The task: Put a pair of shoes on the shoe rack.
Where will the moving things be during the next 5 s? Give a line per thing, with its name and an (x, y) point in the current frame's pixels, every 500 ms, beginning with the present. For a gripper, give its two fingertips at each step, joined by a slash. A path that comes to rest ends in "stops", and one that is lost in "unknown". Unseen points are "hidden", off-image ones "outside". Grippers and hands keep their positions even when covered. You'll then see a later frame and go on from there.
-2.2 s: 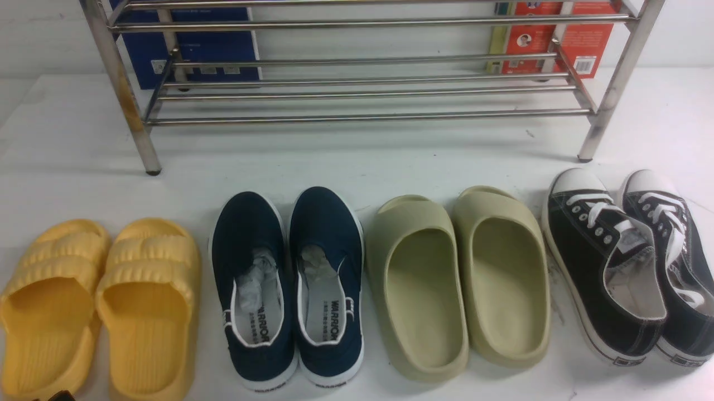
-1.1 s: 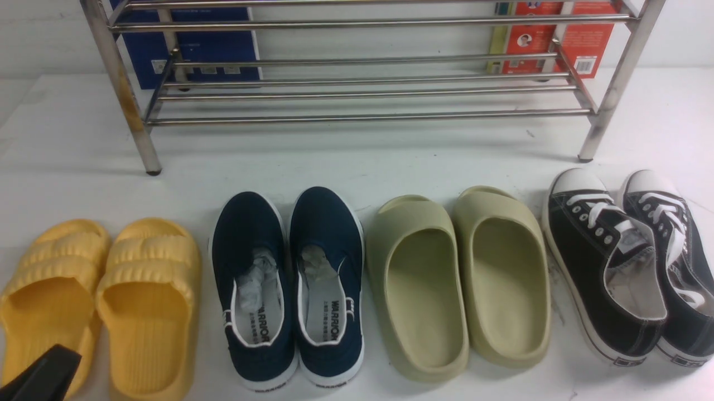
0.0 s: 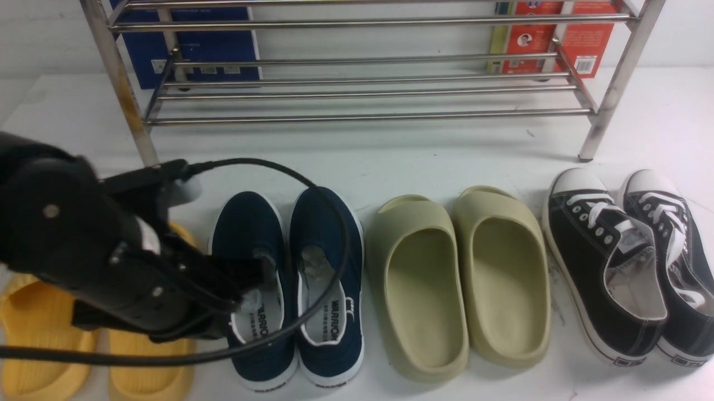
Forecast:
navy slip-on shoe: (253, 290) (253, 290) (253, 290) (253, 290) (255, 291) (259, 267) (281, 208) (287, 144) (277, 94) (275, 77) (278, 84)
robot's left gripper: (211, 323)/(211, 323) (227, 316)/(264, 311) (230, 331)/(249, 328) (200, 307)/(244, 299) (224, 347)/(256, 342) (218, 337)/(221, 336) (235, 242)/(238, 241) (240, 141)/(242, 140) (247, 124)/(249, 124) (245, 111)/(248, 110) (240, 96)/(259, 92)

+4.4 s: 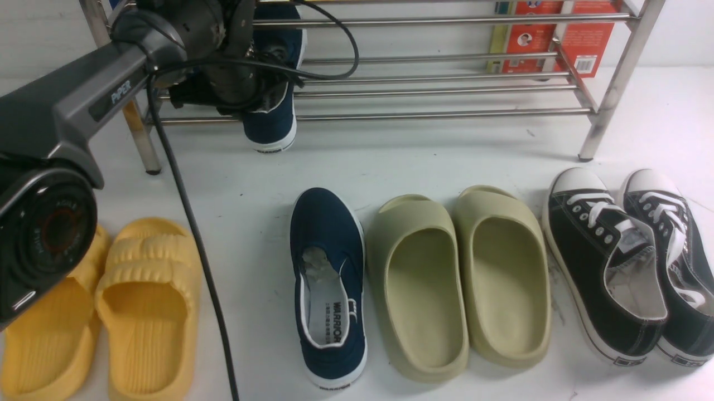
navy slip-on shoe: (274, 76) (277, 83) (280, 89) stops
navy slip-on shoe: (329, 288) (329, 288) (329, 288) (329, 288) (329, 288) (329, 288) (326, 286) (338, 228) (350, 149) (351, 103) (346, 91)
robot's left gripper: (243, 112)/(246, 111) (242, 104)/(257, 100) (229, 87)/(249, 82) (267, 190)/(267, 190) (281, 296)/(317, 290) (271, 301)/(302, 298) (295, 328)/(311, 327) (297, 256)/(298, 256) (322, 153)/(324, 153) (321, 127)/(322, 127) (323, 110)/(324, 110)

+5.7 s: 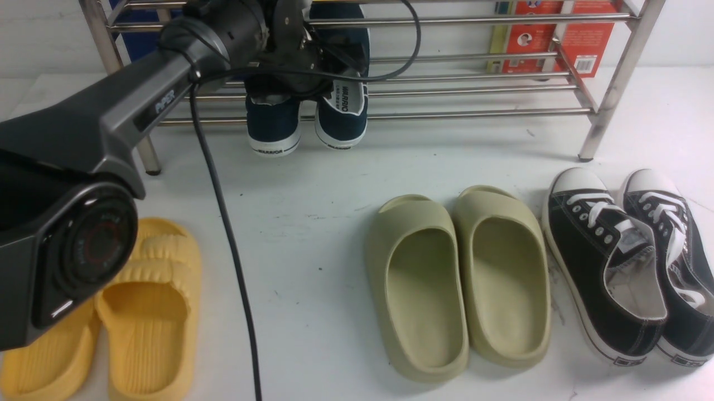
robot's left gripper: (323, 91)/(325, 90) (319, 81)/(337, 75) (318, 110)/(334, 105) (284, 169)/(284, 169) (262, 171)/(262, 171) (269, 126)/(269, 126) (290, 154)/(290, 154) (338, 143)/(338, 143) (345, 127)/(345, 127) (309, 156)/(309, 156) (193, 240)/(193, 240)

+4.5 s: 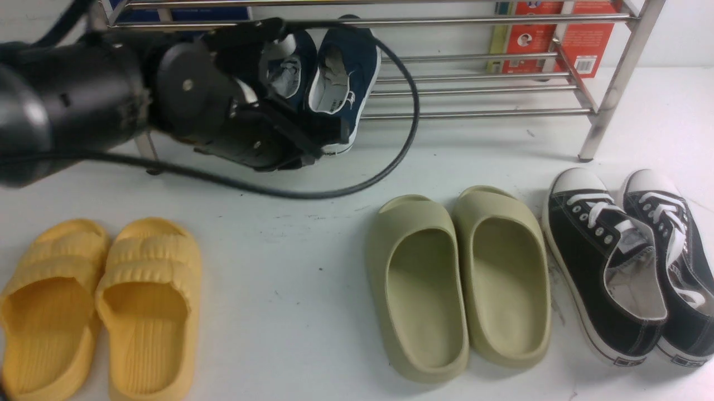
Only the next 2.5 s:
robot's left gripper: (309, 156)/(309, 156) (193, 240)/(193, 240) (120, 295)/(120, 295) (54, 306)/(54, 306) (48, 386)/(48, 386) outside

